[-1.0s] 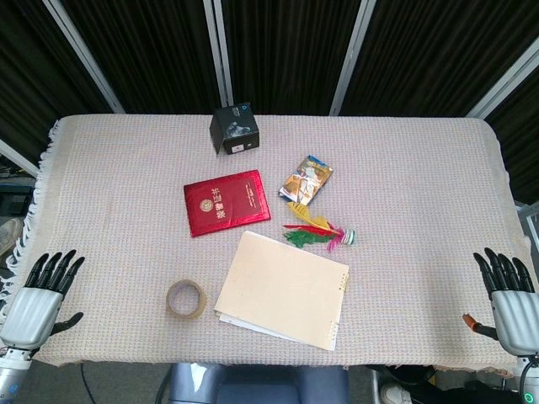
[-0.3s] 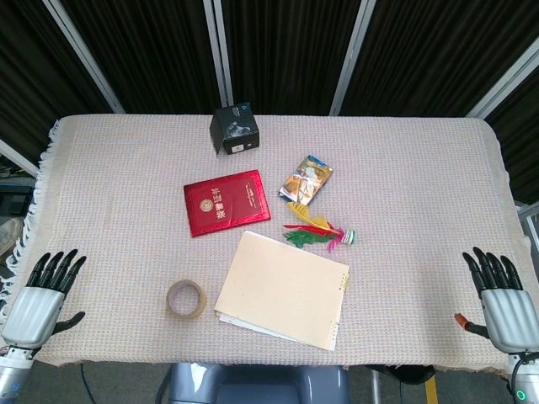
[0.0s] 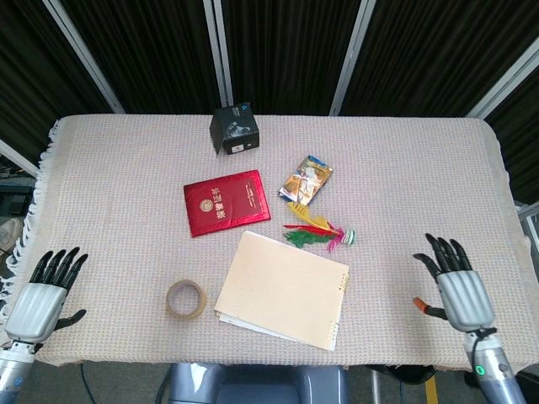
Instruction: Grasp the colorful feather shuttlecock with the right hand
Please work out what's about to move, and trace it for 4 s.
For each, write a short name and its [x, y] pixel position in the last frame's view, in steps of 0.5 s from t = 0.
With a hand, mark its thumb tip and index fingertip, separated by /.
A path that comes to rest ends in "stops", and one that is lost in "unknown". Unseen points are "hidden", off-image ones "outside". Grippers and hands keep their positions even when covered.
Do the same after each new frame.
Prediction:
colorful feather shuttlecock: [322, 231] [322, 231] [322, 231] [322, 231] [322, 232] [322, 232] [324, 227] [361, 213] [364, 199]
left robot hand: [85, 311]/[88, 255] [86, 306]/[88, 250] [85, 301]/[85, 245] [82, 298]/[81, 242] [79, 296]/[77, 241] [78, 296]/[77, 241] [81, 298]/[80, 242] [88, 303]/[89, 247] [91, 304]/[93, 249]
right robot hand: [415, 300]/[414, 256] [368, 272]/[363, 237] [347, 258]/[339, 225] [328, 253]/[319, 222] [313, 250]/[306, 223] [307, 240]/[305, 226] [311, 233]/[310, 221] [358, 228]/[361, 222] [380, 237]/[382, 231]

